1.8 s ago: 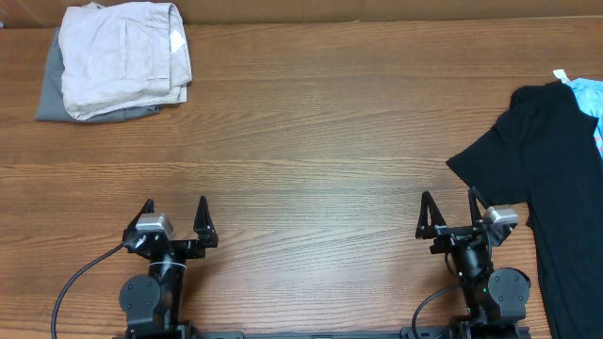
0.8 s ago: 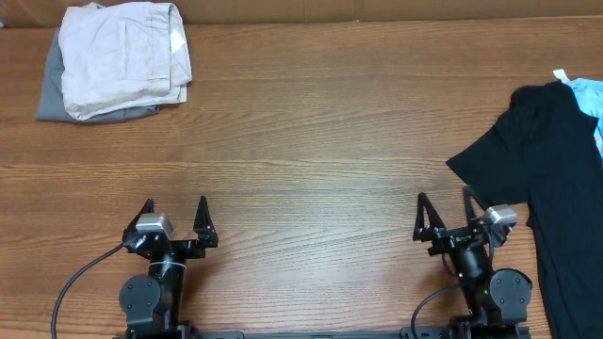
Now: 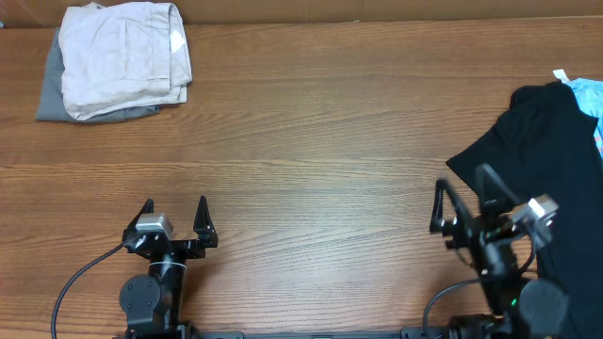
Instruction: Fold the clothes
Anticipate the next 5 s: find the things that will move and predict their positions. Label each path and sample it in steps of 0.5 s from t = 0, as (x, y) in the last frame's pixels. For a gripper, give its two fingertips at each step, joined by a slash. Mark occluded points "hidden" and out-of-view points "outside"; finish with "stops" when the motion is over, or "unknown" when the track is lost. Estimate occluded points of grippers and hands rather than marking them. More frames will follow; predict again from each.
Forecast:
black t-shirt: (558, 200) (558, 200) (558, 200) (558, 200) (558, 200) (558, 199) (557, 195) (502, 185) (382, 166) (345, 161) (339, 160)
robot's right gripper: (444, 174)/(484, 164) (449, 121)/(500, 130) (447, 148)/(484, 150) (441, 154)/(472, 156) (439, 160)/(467, 162) (453, 161)/(453, 161) (472, 131)/(472, 131) (411, 55)/(411, 55) (256, 76)/(256, 76) (232, 120)/(271, 111) (387, 83)/(432, 99)

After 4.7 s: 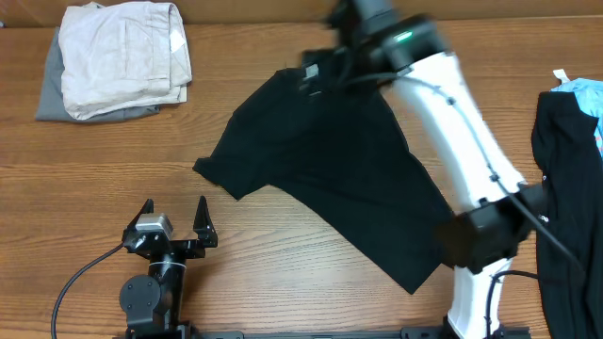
black t-shirt: (339, 160) (339, 160) (339, 160) (339, 160) (339, 160) (339, 160) (339, 160) (339, 160) (339, 160) (337, 157) (330, 150)
robot's left gripper: (153, 202)/(202, 197) (153, 202)/(201, 197) (149, 197)/(199, 193) (159, 151)/(212, 160) (179, 110)/(220, 108) (176, 149)/(217, 144) (181, 161)/(220, 158) (200, 156)/(225, 158) (199, 156)/(225, 158) (214, 158)/(215, 158) (199, 109)/(199, 109)
robot's right gripper: (308, 81)/(352, 82) (424, 80)/(468, 106) (460, 141)/(511, 176) (440, 230)/(480, 270) (418, 253)/(456, 291) (398, 259)/(431, 295) (396, 260)/(429, 296) (397, 265)/(429, 300) (400, 281)/(417, 301) (409, 289)/(409, 289) (445, 211)/(445, 211)

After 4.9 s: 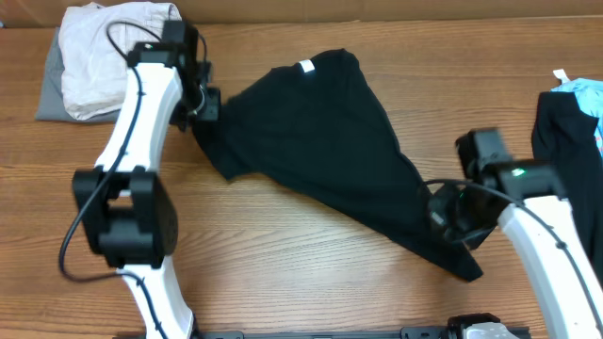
black t-shirt: (333, 151) (317, 148) (301, 146) (306, 141) (316, 134) (325, 126) stops
robot's left gripper: (204, 121)/(205, 121) (161, 77)/(161, 77) (75, 65)/(75, 65) outside outside (194, 37)/(238, 31) (174, 60)/(223, 52) (191, 82)/(236, 74) (190, 110)/(236, 102) (204, 201)/(249, 195) (225, 219)/(262, 210)
robot's right gripper: (435, 226)/(435, 227) (494, 158)/(495, 158) (562, 127)/(563, 127) (549, 53)/(549, 54) (490, 14)/(508, 28) (469, 56)/(513, 81) (481, 70)/(530, 99) (456, 96)/(503, 119) (454, 112)/(502, 135) (480, 112)/(528, 140) (490, 110)/(538, 139)

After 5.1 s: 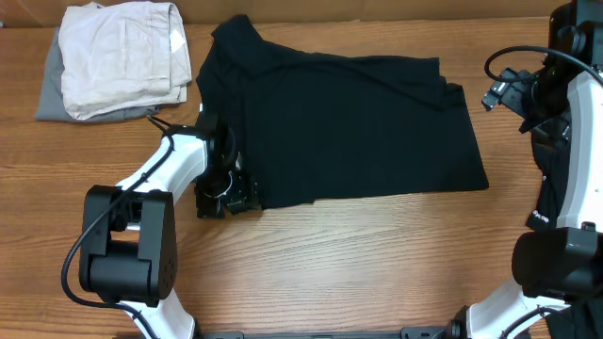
robot's left gripper: (226, 216)/(263, 207) (244, 204)/(252, 202) (249, 172)/(249, 172) (248, 141)/(248, 141) (247, 145)/(247, 145) (247, 147)/(247, 147) (247, 147)/(247, 147) (247, 147)/(247, 147) (241, 162)/(241, 162) (228, 176)/(228, 176) (234, 134)/(235, 134)
robot's right gripper: (490, 110)/(538, 139) (490, 109)/(538, 138) (480, 119)/(525, 146) (457, 153)/(497, 179) (458, 161)/(495, 188) (458, 171)/(485, 194) (459, 173)/(479, 191) (465, 184)/(469, 187) (472, 194)/(472, 194) (489, 200)/(490, 200) (463, 173)/(463, 173)

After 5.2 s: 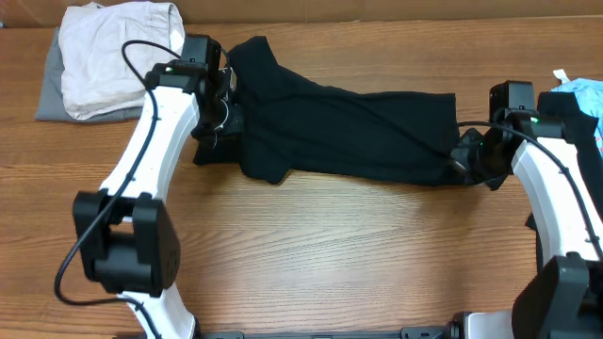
robot's left gripper: (238, 130)/(239, 130) (241, 112)/(243, 112) (223, 108)/(262, 102) (206, 55)/(244, 49) (228, 61)/(259, 56) (222, 56)/(249, 50) (223, 58)/(245, 52) (236, 56)/(236, 56) (227, 60)/(243, 56) (229, 59)/(240, 56) (235, 58)/(235, 58)
robot's right gripper: (461, 167)/(461, 168) (468, 149)/(468, 149) (461, 130)/(496, 157) (472, 54)/(508, 81) (449, 76)/(481, 100) (429, 84)/(462, 105) stops

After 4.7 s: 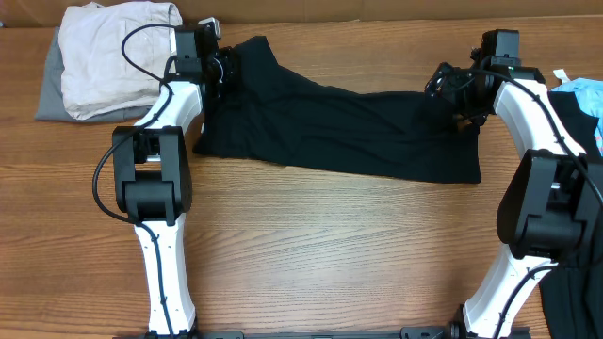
black t-shirt: (330, 123) (330, 123) (330, 123) (330, 123) (330, 123) (333, 118) (336, 114) stops
robot's left gripper: (230, 59)/(239, 56) (235, 58)/(235, 58) (235, 59)/(236, 59) (236, 61)/(236, 61) (236, 63)/(236, 63) (237, 64)/(237, 64) (222, 50)/(222, 50) (214, 44)/(228, 39) (250, 66)/(271, 61) (234, 54)/(253, 48) (236, 66)/(255, 60)
robot's right gripper: (428, 87)/(461, 108) (432, 90)/(466, 111) (457, 76)/(485, 96) (432, 92)/(462, 108) (437, 93)/(455, 102) (446, 100)/(446, 100) (481, 69)/(481, 69) (480, 76)/(480, 76) (475, 81)/(475, 82) stops

